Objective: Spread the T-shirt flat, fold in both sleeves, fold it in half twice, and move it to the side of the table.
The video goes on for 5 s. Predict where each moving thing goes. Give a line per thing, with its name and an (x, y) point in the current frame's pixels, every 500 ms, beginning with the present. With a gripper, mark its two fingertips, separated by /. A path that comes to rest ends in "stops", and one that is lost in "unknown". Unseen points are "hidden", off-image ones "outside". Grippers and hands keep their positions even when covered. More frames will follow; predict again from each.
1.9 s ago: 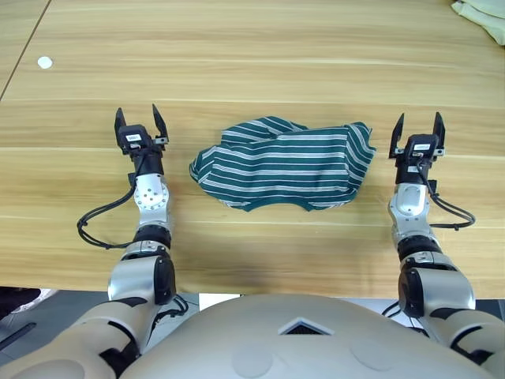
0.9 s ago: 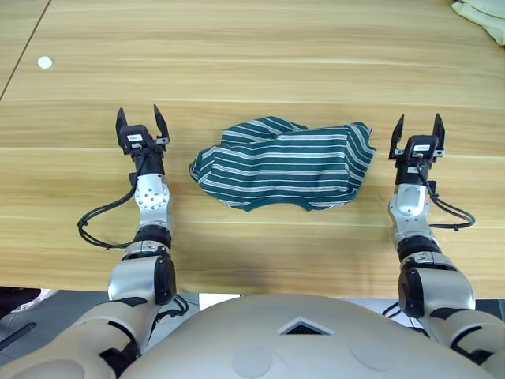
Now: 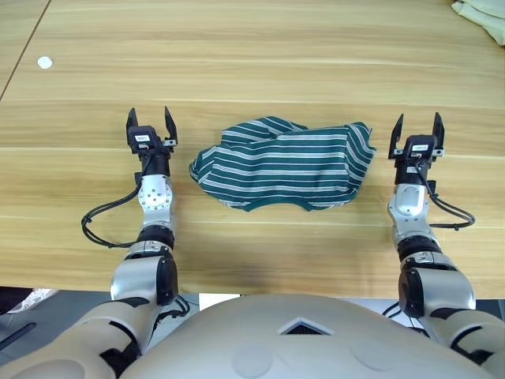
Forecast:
green striped T-shirt: (284, 164) (284, 164) (284, 164) (284, 164) (284, 164) (286, 137) (287, 104) (289, 70) (287, 90) (283, 123) (280, 151)
left gripper: (133, 107)/(166, 106) (125, 91)/(166, 106) (215, 189)/(220, 212) (215, 176)/(219, 202) (215, 163)/(217, 191) (203, 118)/(206, 138) (188, 64)/(192, 75) (173, 11)/(179, 13) (180, 61)/(184, 62) (192, 137)/(195, 139) (202, 195)/(204, 199)
right gripper: (403, 114)/(437, 112) (382, 135)/(421, 119) (357, 213)/(365, 190) (348, 208)/(356, 186) (339, 202)/(347, 182) (360, 148)/(367, 133) (389, 81)/(395, 72) (417, 13)/(423, 12) (404, 65)/(408, 63) (381, 145)/(383, 142) (361, 208)/(362, 202)

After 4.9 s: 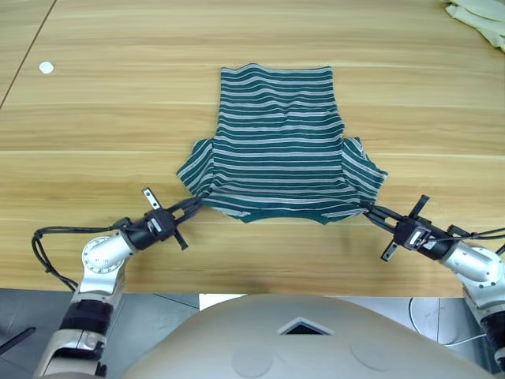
green striped T-shirt: (280, 150) (280, 153) (281, 157) (280, 161) (279, 165) stops
left gripper: (202, 198)/(204, 201) (200, 182)/(205, 191) (197, 165)/(207, 180) (178, 155)/(192, 172) (150, 160)/(166, 176) (153, 182)/(162, 200) (178, 166)/(180, 186) (175, 169)/(176, 178) (166, 179)/(168, 184) (167, 188)/(170, 199) (183, 177)/(186, 190)
right gripper: (362, 210)/(362, 205) (357, 201)/(363, 192) (352, 191)/(363, 179) (356, 174)/(372, 159) (363, 153)/(383, 136) (361, 146)/(380, 129) (361, 150)/(379, 134) (363, 151)/(381, 135) (365, 154)/(383, 138) (366, 158)/(383, 143) (365, 160)/(382, 145)

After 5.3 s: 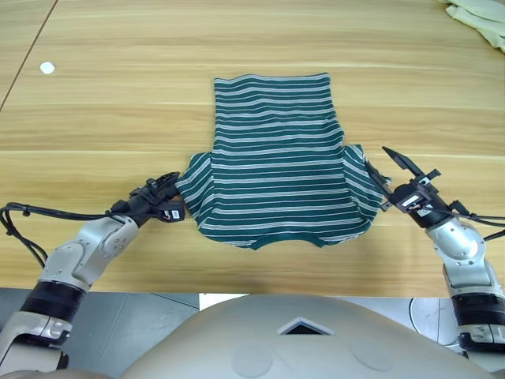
green striped T-shirt: (279, 165) (279, 165) (282, 165) (284, 165) (287, 165) stops
left gripper: (180, 172)/(181, 180) (180, 174)/(181, 178) (194, 170)/(196, 174) (210, 167)/(212, 170) (229, 164)/(231, 167) (233, 158)/(237, 164) (218, 147)/(227, 162) (215, 140)/(229, 155) (222, 145)/(235, 160) (231, 153)/(241, 167) (236, 156)/(245, 171)
right gripper: (365, 160)/(382, 146) (365, 161)/(382, 148) (363, 163)/(380, 148) (361, 165)/(377, 149) (356, 166)/(372, 151) (372, 167)/(388, 153) (419, 167)/(436, 153) (404, 179)/(415, 166) (393, 180)/(401, 166) (386, 177)/(393, 163) (387, 170)/(390, 164)

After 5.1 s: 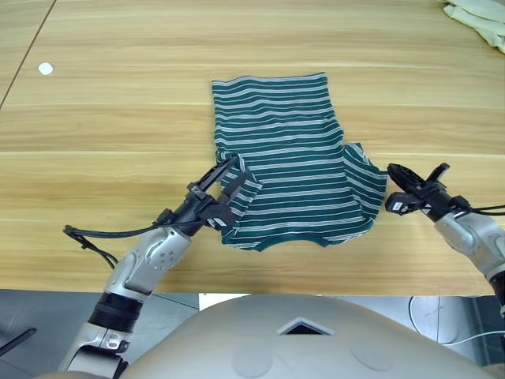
green striped T-shirt: (289, 166) (289, 166) (292, 167) (296, 169) (298, 171) (299, 171) (302, 175) stops
left gripper: (237, 156)/(246, 172) (239, 159)/(249, 174) (242, 160)/(252, 176) (244, 162)/(253, 178) (245, 164)/(254, 179) (244, 165)/(254, 179) (241, 166)/(252, 180) (238, 167)/(249, 181) (238, 171)/(249, 185) (238, 174)/(248, 189) (241, 176)/(250, 190)
right gripper: (387, 169)/(389, 164) (382, 179)/(387, 167) (387, 189)/(391, 174) (397, 193)/(402, 178) (395, 190)/(401, 174) (391, 188)/(397, 172) (396, 213)/(401, 198) (401, 238)/(406, 223) (401, 229)/(403, 218) (401, 219)/(401, 214) (390, 194)/(390, 189)

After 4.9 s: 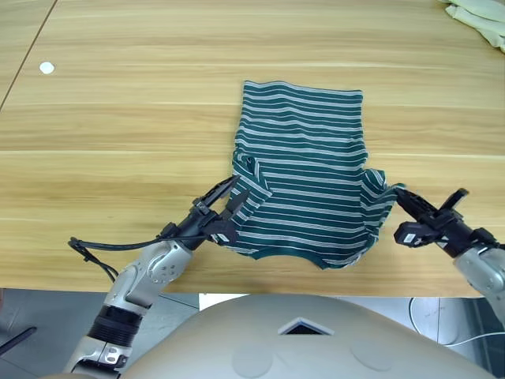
green striped T-shirt: (305, 178) (301, 177) (300, 177) (300, 177) (299, 177) (293, 183) (292, 189) (292, 190) (292, 190) (290, 190) (287, 191)
left gripper: (240, 175)/(249, 189) (244, 177)/(252, 191) (245, 178)/(254, 193) (245, 179)/(254, 194) (234, 180)/(237, 194) (229, 197)/(230, 211) (197, 165)/(202, 181) (206, 222)/(208, 249) (229, 248)/(229, 277) (228, 257)/(224, 288) (215, 231)/(216, 265)
right gripper: (395, 193)/(395, 189) (369, 196)/(369, 191) (342, 210)/(342, 206) (339, 220)/(341, 208) (337, 200)/(344, 189) (349, 169)/(357, 156) (377, 173)/(386, 161) (392, 238)/(398, 216) (376, 262)/(379, 236) (375, 272)/(377, 246) (383, 272)/(387, 247)

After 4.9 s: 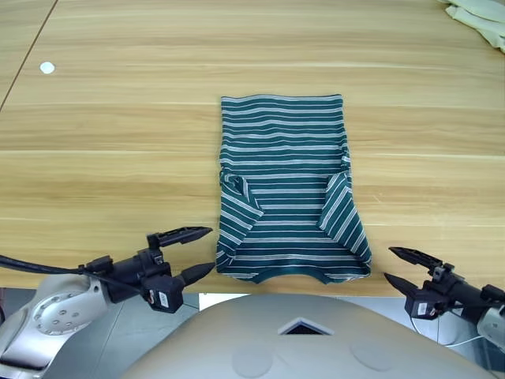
green striped T-shirt: (287, 191) (287, 191) (287, 191) (287, 191) (287, 191) (287, 188) (286, 179) (284, 158) (284, 141) (283, 137) (282, 136)
left gripper: (213, 229)/(215, 264) (220, 241)/(220, 270) (226, 244)/(224, 273) (226, 255)/(226, 266) (227, 261)/(227, 266) (227, 252)/(227, 256) (227, 228)/(227, 231) (221, 165)/(223, 168) (220, 110)/(222, 114) (195, 97)/(198, 101) (164, 93)/(168, 98)
right gripper: (383, 273)/(388, 248) (379, 268)/(383, 243) (373, 265)/(377, 241) (361, 272)/(362, 245) (358, 271)/(356, 255) (363, 256)/(362, 251) (364, 240)/(364, 235) (346, 160)/(346, 154) (344, 104)/(345, 98) (302, 119)/(304, 108) (249, 149)/(251, 133)

